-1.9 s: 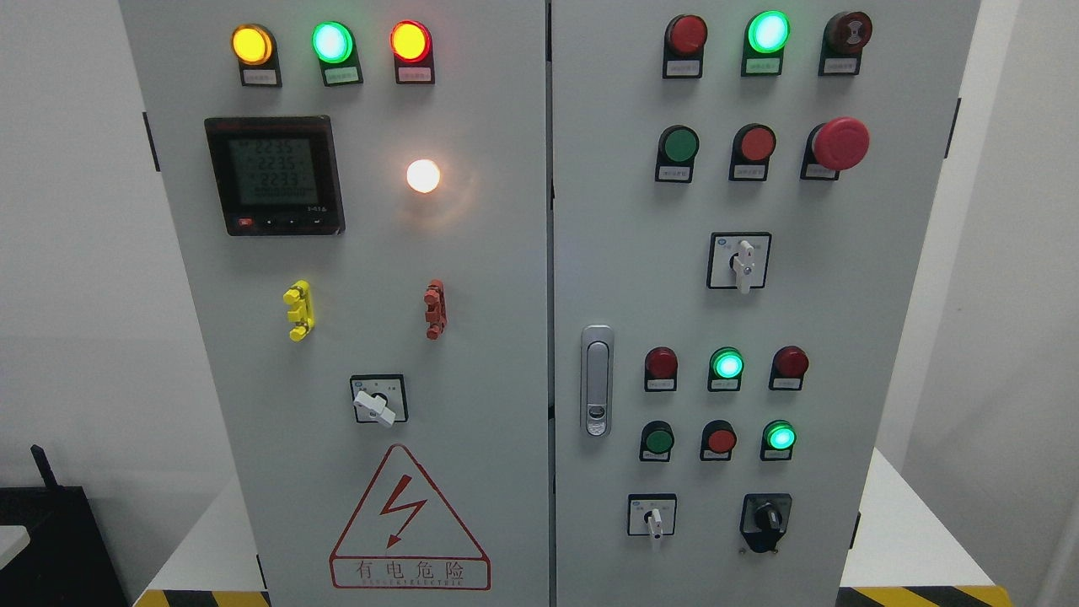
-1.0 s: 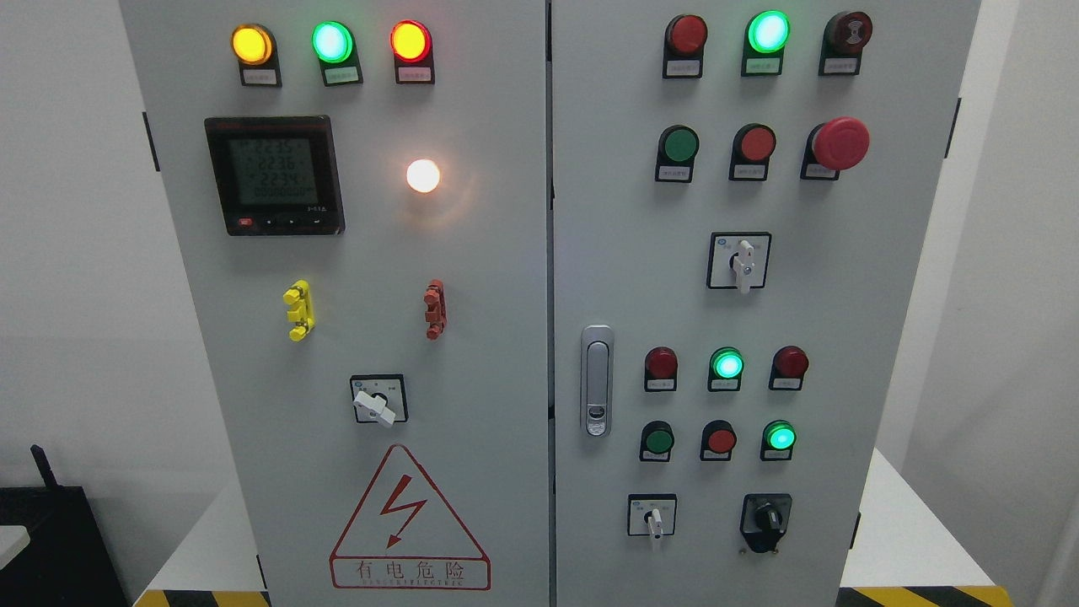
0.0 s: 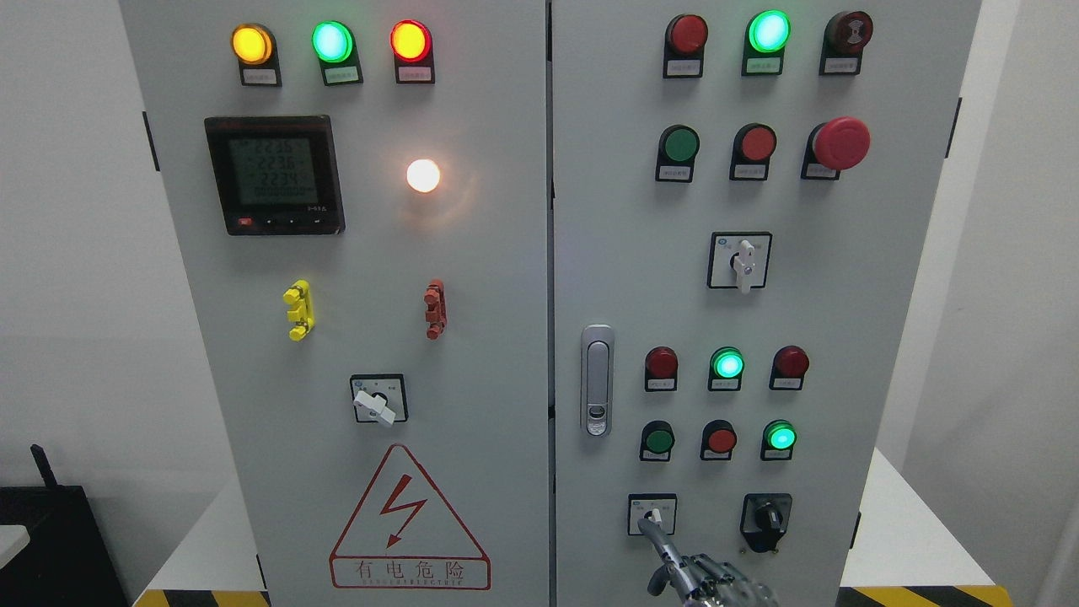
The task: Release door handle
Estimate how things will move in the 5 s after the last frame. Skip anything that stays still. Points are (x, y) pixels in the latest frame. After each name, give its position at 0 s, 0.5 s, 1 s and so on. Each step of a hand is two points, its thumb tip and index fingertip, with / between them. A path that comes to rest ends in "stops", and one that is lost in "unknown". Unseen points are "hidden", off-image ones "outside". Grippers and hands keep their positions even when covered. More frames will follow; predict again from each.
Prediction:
five-fingered robot hand: (652, 590)/(644, 523) (614, 587)/(646, 484) (597, 561)/(626, 463) (580, 536)/(607, 442) (570, 522)/(595, 430) (569, 524)/(595, 432) (568, 525)/(595, 433) (569, 524)/(595, 432) (570, 519)/(595, 430) (576, 516)/(600, 430) (581, 509)/(605, 432)

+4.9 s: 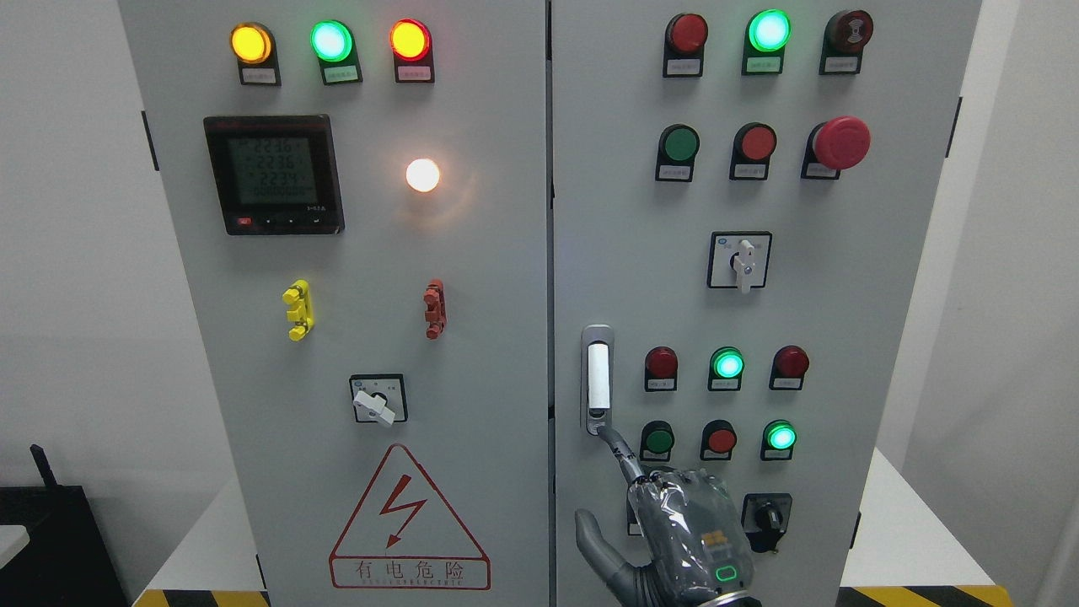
five-fingered robot hand: (582, 513)/(604, 430) (580, 496)/(610, 440) (577, 479)/(616, 450) (582, 457)/(622, 443) (587, 432)/(627, 423) (588, 418)/(629, 412) (587, 413)/(628, 408) (587, 410)/(627, 405) stops

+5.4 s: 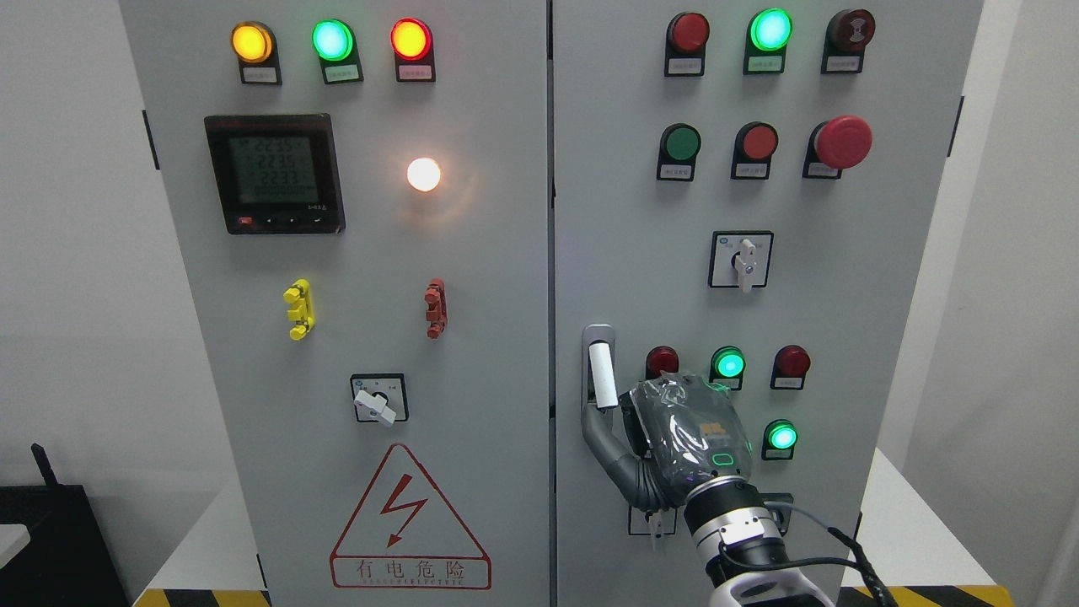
five-fingered robot hand: (590, 405)/(627, 400) (593, 405)/(631, 400) (598, 405)/(634, 400) (603, 405)/(638, 400) (608, 405)/(642, 400) (614, 404)/(646, 400) (616, 403)/(650, 399) (622, 401)/(654, 396) (628, 398)/(660, 394) (633, 396)/(665, 392) (637, 392)/(670, 388)

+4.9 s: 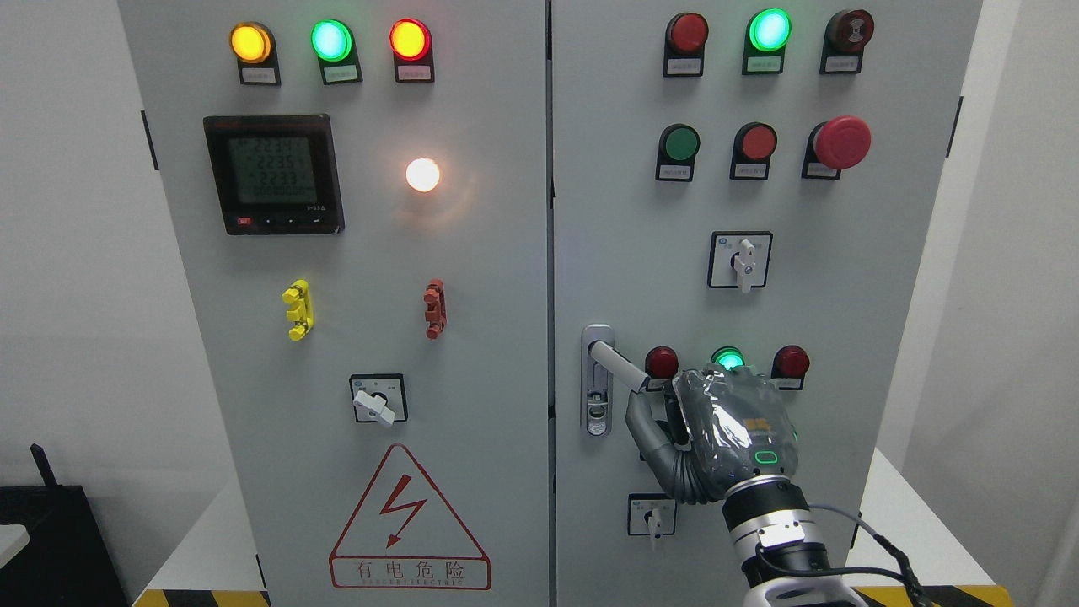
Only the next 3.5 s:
five-fingered robot hand: (636, 393)/(669, 390) (641, 388)/(673, 383) (642, 384)/(674, 378) (644, 379)/(676, 373) (645, 399)/(678, 391) (646, 419)/(679, 409) (700, 449)/(731, 441) (728, 467)/(753, 416)

